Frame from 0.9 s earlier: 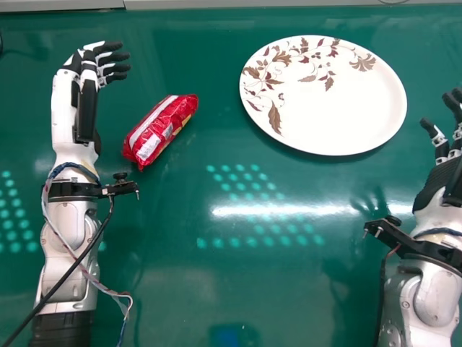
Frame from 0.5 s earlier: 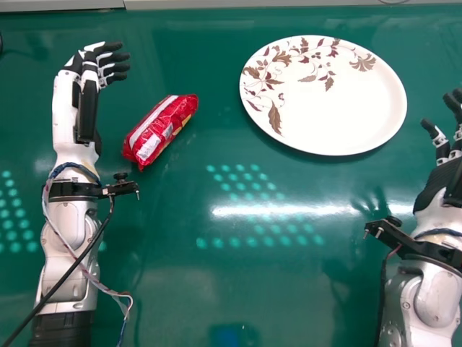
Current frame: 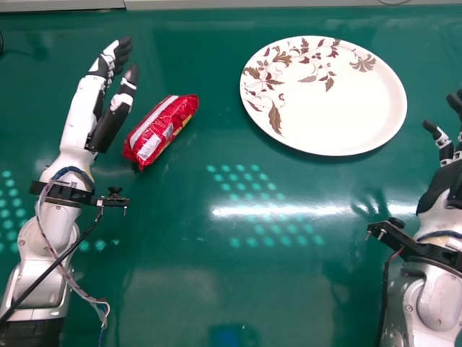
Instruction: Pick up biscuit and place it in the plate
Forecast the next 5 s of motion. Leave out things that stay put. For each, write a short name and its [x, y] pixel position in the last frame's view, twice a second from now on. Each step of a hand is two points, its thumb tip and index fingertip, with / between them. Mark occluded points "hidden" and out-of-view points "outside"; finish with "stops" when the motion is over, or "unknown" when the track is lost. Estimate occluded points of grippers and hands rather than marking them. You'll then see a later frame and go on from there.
red biscuit packet: [160, 131] [160, 131] [160, 131] [160, 131] [160, 131] [160, 131] [158, 131] [152, 126] [159, 127] [173, 125] [204, 71]
left robot hand: [134, 67]/[129, 38] [173, 103]/[152, 64] [177, 121]/[154, 82] [180, 137]/[155, 100] [182, 132]/[158, 100] [181, 136]/[155, 104] [174, 146]/[154, 111] [164, 138]/[149, 110] [170, 139]/[157, 110] [184, 137]/[170, 107] [217, 88]/[198, 49]
right robot hand: [425, 124]/[449, 97] [430, 123]/[453, 97] [433, 126]/[456, 100] [436, 128]/[459, 102] [437, 127]/[461, 102] [441, 127]/[461, 102] [446, 127]/[461, 103] stops

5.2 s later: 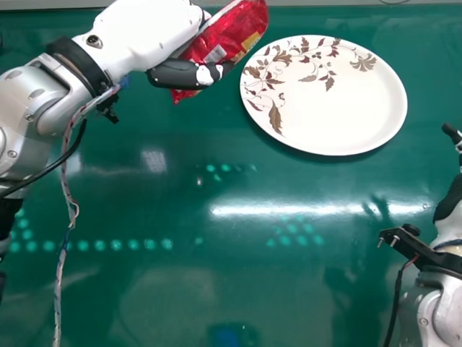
red biscuit packet: [219, 46] [272, 42] [310, 39] [320, 51] [317, 66] [317, 84] stops
left robot hand: [232, 65]/[211, 22] [284, 58]/[263, 22] [322, 51]/[300, 22] [334, 62]/[312, 34] [329, 75]/[314, 38] [321, 84]/[308, 39] [333, 64]/[324, 15] [272, 17]/[253, 1] [209, 13]/[198, 13] [163, 32]/[175, 32] [139, 43]/[162, 43]
right robot hand: [445, 127]/[461, 102] [445, 124]/[461, 100] [444, 121]/[461, 97] [442, 117]/[461, 93] [444, 122]/[461, 97] [444, 125]/[461, 99] [444, 126]/[461, 100] [444, 131]/[461, 104] [439, 129]/[460, 102] [433, 124]/[458, 96] [430, 121]/[457, 93]

